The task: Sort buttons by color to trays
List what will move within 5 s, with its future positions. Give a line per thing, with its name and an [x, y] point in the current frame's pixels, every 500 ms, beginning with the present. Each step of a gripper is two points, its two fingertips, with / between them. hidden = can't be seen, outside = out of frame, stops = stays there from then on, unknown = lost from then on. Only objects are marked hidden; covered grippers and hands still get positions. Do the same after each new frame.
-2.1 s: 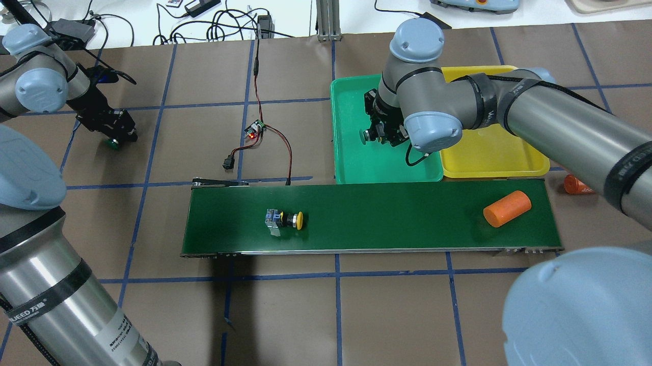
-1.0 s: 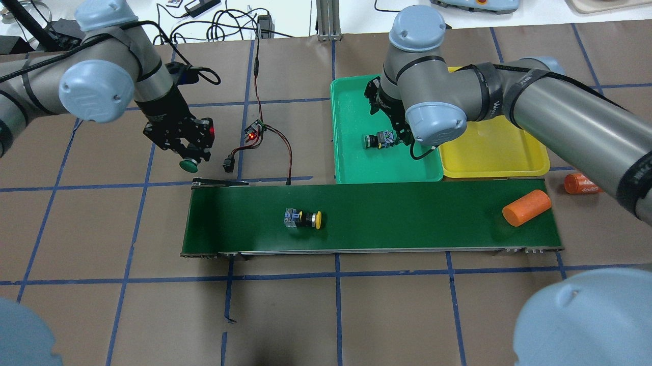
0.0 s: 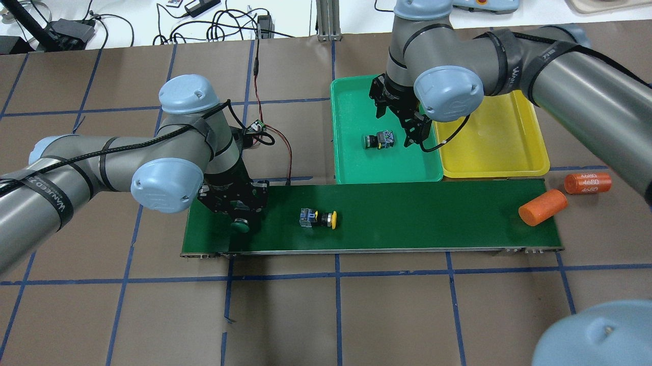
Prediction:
green push button: [240, 217] [256, 217] [265, 218] [273, 218] [281, 218] [289, 218] [297, 218] [304, 218] [312, 218] [320, 217] [328, 217]
yellow push button: [318, 219] [326, 219] [334, 218] [342, 218] [350, 218] [358, 218] [367, 218] [375, 217] [382, 217] [390, 217] [397, 211]
plain orange cylinder: [543, 207] [552, 206] [582, 208] [593, 200] [593, 198] [593, 198] [593, 198] hidden hidden hidden hidden
robot's left gripper: [237, 218]/[256, 216] [217, 188]/[258, 184] [181, 143]/[228, 140] [169, 138]/[218, 136] [131, 119]/[181, 112] [127, 125]/[178, 117] [130, 129]/[180, 122] [122, 139]/[174, 132] [126, 133]/[177, 126] stops
robot's right gripper: [383, 117]/[408, 144] [394, 125]/[421, 153] [393, 127]/[419, 156] [390, 130]/[411, 161] [389, 147]/[410, 181] [381, 166]/[402, 201] [375, 188]/[396, 223] [372, 201]/[390, 235] [369, 198]/[386, 232] [374, 212]/[390, 244] [379, 214]/[385, 226]

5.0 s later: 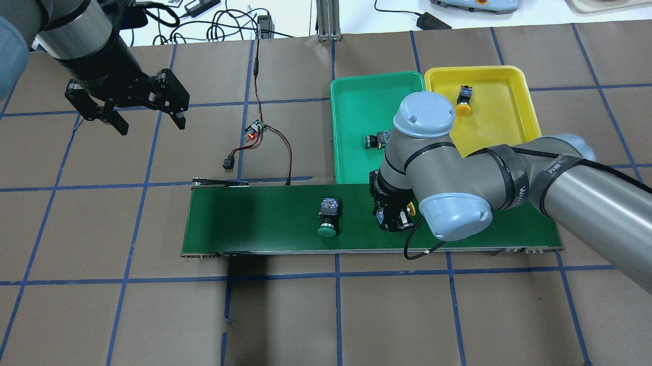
green push button: [328, 217] [336, 217] [345, 217] [353, 217] [362, 217] [369, 217] [377, 216] [385, 216] [393, 216] [401, 216] [405, 215]
yellow push button: [396, 212] [404, 186] [443, 134] [468, 112] [472, 121] [472, 121] [472, 121] hidden hidden hidden hidden
robot's right gripper: [378, 215]/[384, 227] [385, 189]/[391, 201] [423, 136]/[432, 147] [454, 111]/[464, 120] [463, 108]/[480, 123] [458, 91]/[488, 115] [419, 109]/[459, 127] [376, 153]/[418, 161] [378, 173]/[418, 181] [384, 196]/[424, 203] [390, 206]/[421, 212]

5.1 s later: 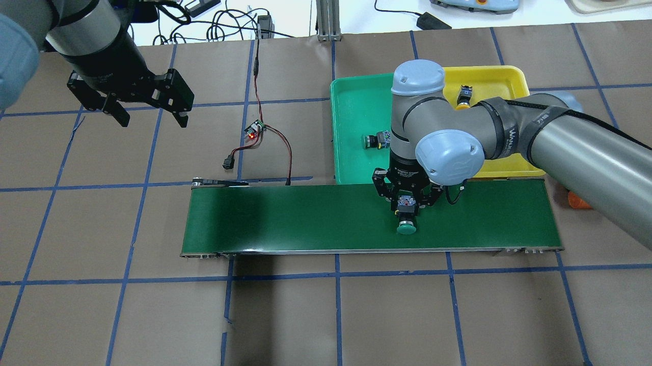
green push button: [406, 215] [401, 191] [393, 149] [392, 140] stops
robot's right gripper: [394, 207]/[416, 212] [393, 187]/[411, 191] [384, 138]/[403, 143] [388, 123]/[406, 126] [387, 124]/[426, 129] [395, 139]/[438, 141] [410, 159]/[459, 158] [458, 152]/[510, 156] [458, 165]/[513, 168] [453, 172]/[508, 172] [461, 164]/[518, 162]

